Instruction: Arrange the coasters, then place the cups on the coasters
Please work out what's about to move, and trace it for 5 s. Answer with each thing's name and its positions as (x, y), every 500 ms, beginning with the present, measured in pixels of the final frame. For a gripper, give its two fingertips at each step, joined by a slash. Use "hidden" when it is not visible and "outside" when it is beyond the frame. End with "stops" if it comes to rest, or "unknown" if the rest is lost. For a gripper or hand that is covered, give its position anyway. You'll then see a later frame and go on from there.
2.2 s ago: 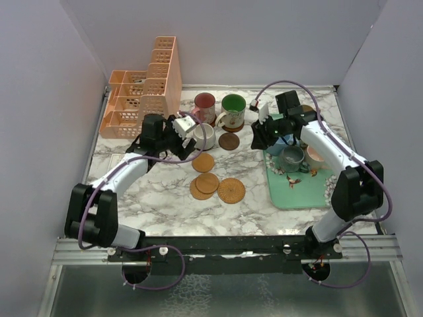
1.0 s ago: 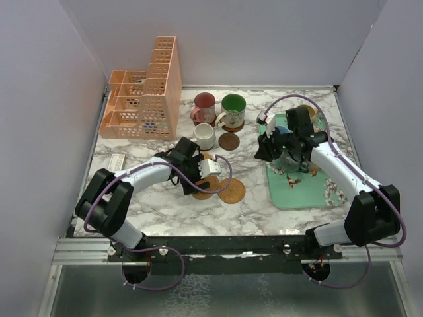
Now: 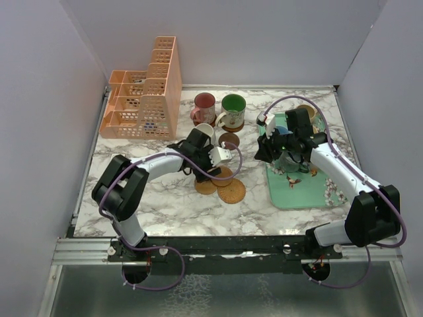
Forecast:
smooth light wooden coaster: (221, 176) (222, 175) (223, 174) (225, 171) (227, 167) (228, 165) stops
robot's left gripper: (206, 165)/(210, 179) (212, 160)/(217, 175) (221, 157)/(225, 171) (223, 150)/(228, 163) (225, 144)/(230, 157) (226, 143)/(232, 156) (228, 143)/(235, 157) (231, 143)/(237, 158) (231, 143)/(238, 159) (226, 144)/(232, 163) (209, 163)/(212, 182)
robot's right gripper: (255, 157)/(259, 151) (256, 156)/(260, 151) (256, 157)/(260, 151) (263, 155)/(267, 149) (268, 153)/(273, 148) (269, 153)/(274, 148) (269, 153)/(274, 148) (269, 153)/(274, 148) (273, 151)/(278, 147) (277, 150)/(282, 146) (277, 150)/(282, 146)

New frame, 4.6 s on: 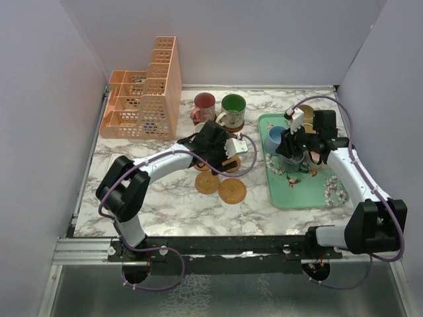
round woven coaster: (207, 182) (207, 182) (206, 184) (202, 187) stops
robot's left gripper: (221, 151)/(226, 169) (208, 163)/(212, 182) (205, 167)/(209, 186) (201, 171)/(205, 190) (201, 173)/(204, 192) (207, 169)/(211, 188) (215, 146)/(221, 166) (213, 139)/(222, 160) stops
robot's right gripper: (277, 150)/(282, 146) (277, 150)/(282, 146) (277, 150)/(282, 146) (276, 150)/(282, 146) (277, 148)/(283, 144) (282, 138)/(292, 131) (297, 119)/(309, 114) (308, 110)/(320, 108) (310, 114)/(319, 113) (310, 117)/(316, 117) (309, 115)/(313, 115)

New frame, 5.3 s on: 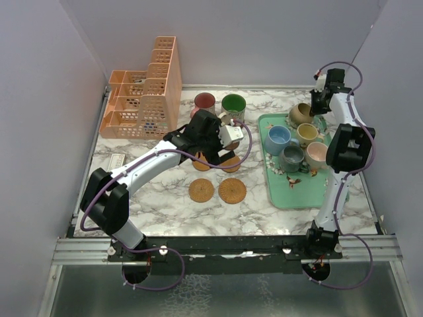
tan rounded mug: (301, 114) (299, 106) (282, 98) (252, 126) (247, 134) (243, 132) (241, 135) (245, 146) (248, 150) stops
robot's left gripper: (216, 139)/(224, 160) (211, 133)/(221, 154) (204, 116)/(217, 135) (210, 114)/(221, 132) (200, 115)/(212, 130) (196, 118)/(208, 132) (194, 119)/(206, 134) (211, 129)/(215, 148) (231, 136)/(231, 152) (234, 150)/(234, 153) (234, 151)/(234, 154)
robot's right gripper: (310, 114)/(312, 114) (308, 104)/(310, 103) (286, 90)/(288, 88) (249, 119)/(249, 117) (245, 122)/(245, 120) (238, 121)/(238, 119) (234, 123)/(233, 120) (238, 136)/(236, 134) (239, 141)/(238, 138) (240, 142)/(239, 139) (240, 146)/(238, 141)

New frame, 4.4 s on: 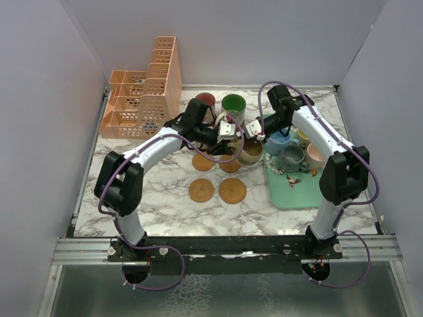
tan rounded mug: (249, 151) (248, 150) (247, 150) (245, 145) (240, 139) (238, 136) (236, 136) (239, 134) (239, 133) (236, 133) (233, 132)
robot's left gripper: (234, 148)/(233, 153) (234, 151)/(234, 154) (234, 150)/(234, 153) (230, 148)/(231, 151) (226, 141)/(227, 144) (225, 139)/(226, 142) (222, 142)/(224, 145) (223, 134)/(228, 145) (219, 132)/(225, 148) (210, 122)/(218, 139) (209, 121)/(217, 139)
robot's right gripper: (239, 141)/(238, 139) (240, 145)/(238, 140) (242, 148)/(240, 138) (249, 132)/(252, 119) (250, 125)/(258, 118) (246, 131)/(253, 127) (244, 134)/(246, 133) (246, 125)/(248, 124) (247, 123)/(249, 122) (243, 126)/(245, 124) (239, 122)/(241, 121)

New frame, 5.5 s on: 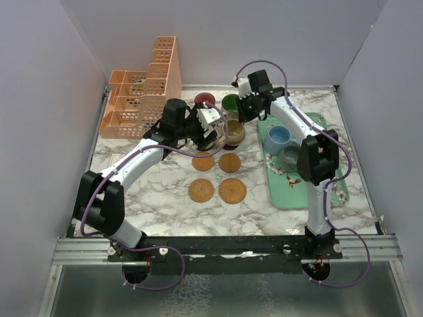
robot's left gripper: (208, 121)/(217, 138) (208, 120)/(217, 138) (208, 119)/(217, 137) (208, 120)/(217, 137) (208, 120)/(216, 137) (207, 121)/(216, 138) (207, 120)/(216, 138) (207, 120)/(216, 138) (207, 121)/(216, 139) (206, 121)/(215, 140) (195, 118)/(208, 138)
robot's right gripper: (239, 122)/(240, 121) (239, 125)/(242, 124) (239, 126)/(242, 124) (239, 126)/(241, 124) (240, 128)/(242, 127) (238, 128)/(241, 127) (239, 128)/(241, 127) (238, 128)/(240, 126) (237, 128)/(240, 126) (235, 127)/(242, 123) (248, 118)/(259, 109)

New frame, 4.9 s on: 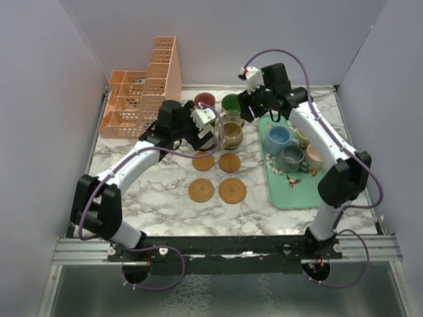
blue mug: (279, 140) (279, 140) (279, 140) (279, 140) (279, 140) (279, 136) (279, 132) (279, 131) (279, 131) (278, 133) (278, 135)
robot's right gripper: (242, 117)/(252, 108) (289, 130)/(302, 124) (287, 130)/(296, 123) (280, 129)/(286, 119) (272, 130)/(276, 120) (277, 125)/(283, 118) (286, 125)/(295, 120) (281, 123)/(289, 113) (278, 121)/(281, 117) (282, 122)/(284, 120) (283, 130)/(291, 125)

